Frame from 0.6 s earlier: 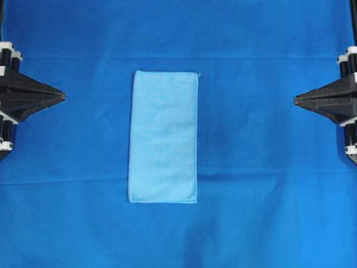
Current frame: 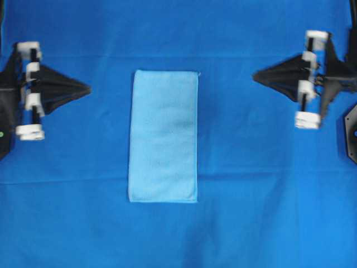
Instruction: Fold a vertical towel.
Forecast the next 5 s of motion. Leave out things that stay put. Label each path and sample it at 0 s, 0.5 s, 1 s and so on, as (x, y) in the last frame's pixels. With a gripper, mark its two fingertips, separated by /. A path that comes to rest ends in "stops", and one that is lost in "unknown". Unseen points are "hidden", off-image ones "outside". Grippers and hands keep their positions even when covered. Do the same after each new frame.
light blue towel: (164, 137) (164, 137) (164, 137) (164, 137) (164, 136) (166, 128) (168, 127) (168, 142) (168, 153) stops
robot's left gripper: (90, 88)/(90, 94) (122, 61)/(131, 93) (135, 62)/(146, 90) (135, 61)/(147, 86) (143, 74)/(144, 77) (143, 61)/(145, 66) (142, 59)/(143, 63) (138, 117)/(138, 122) (137, 161)/(137, 166) (138, 176)/(137, 180) (141, 162)/(137, 194)
robot's right gripper: (253, 85)/(255, 73) (209, 78)/(220, 48) (192, 81)/(202, 55) (187, 87)/(196, 62) (189, 81)/(192, 71) (193, 69)/(197, 58) (194, 64)/(198, 54) (201, 116)/(202, 104) (198, 158)/(198, 146) (194, 169)/(194, 157) (197, 190)/(196, 157)

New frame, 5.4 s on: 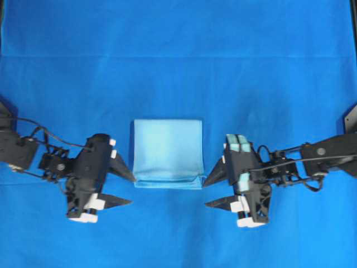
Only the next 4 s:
robot's left gripper: (135, 178)/(129, 205) (111, 168)/(101, 197) (71, 134)/(60, 165) (43, 113)/(35, 142) (40, 110)/(33, 138) stops
robot's right gripper: (209, 212)/(203, 178) (222, 206)/(213, 167) (270, 164)/(260, 121) (308, 128)/(306, 91) (303, 125)/(303, 90) stops

